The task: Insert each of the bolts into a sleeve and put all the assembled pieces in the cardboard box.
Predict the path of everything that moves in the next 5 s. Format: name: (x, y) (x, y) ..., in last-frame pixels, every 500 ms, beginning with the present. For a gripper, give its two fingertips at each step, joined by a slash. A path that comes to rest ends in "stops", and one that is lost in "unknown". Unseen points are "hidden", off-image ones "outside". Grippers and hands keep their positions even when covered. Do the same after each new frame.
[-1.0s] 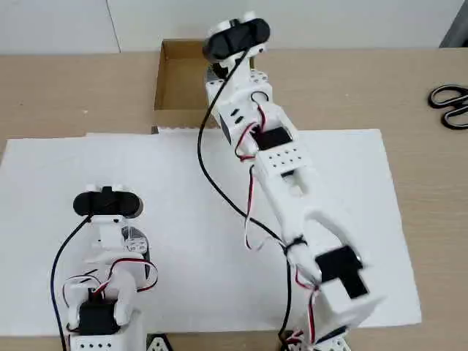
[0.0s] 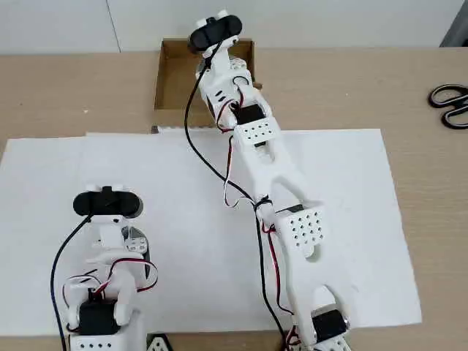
right gripper: (203, 68)/(225, 61) (204, 51)/(225, 46) (213, 38)/(234, 34) (256, 39)/(275, 37) (289, 84)/(306, 83) (315, 144)/(329, 144) (316, 199)/(325, 199) (315, 213)/(323, 213) stops

